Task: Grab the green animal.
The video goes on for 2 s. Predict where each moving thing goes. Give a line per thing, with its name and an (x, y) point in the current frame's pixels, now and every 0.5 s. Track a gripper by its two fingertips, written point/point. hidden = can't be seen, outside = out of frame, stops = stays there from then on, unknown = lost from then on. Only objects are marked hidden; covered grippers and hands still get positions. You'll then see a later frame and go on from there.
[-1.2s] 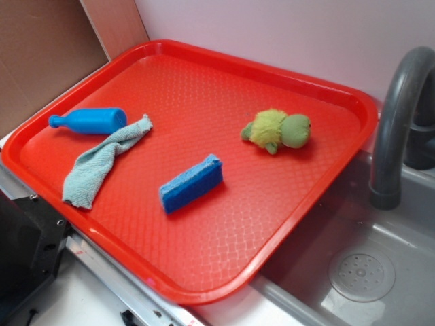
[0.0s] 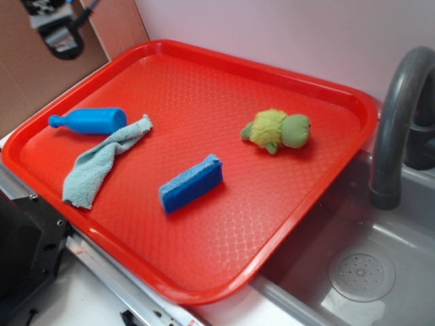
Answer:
robot's right gripper: (69, 6)/(78, 43) (174, 21)/(174, 60) (253, 73)/(244, 110) (284, 124)/(272, 159) (289, 136)/(282, 164)

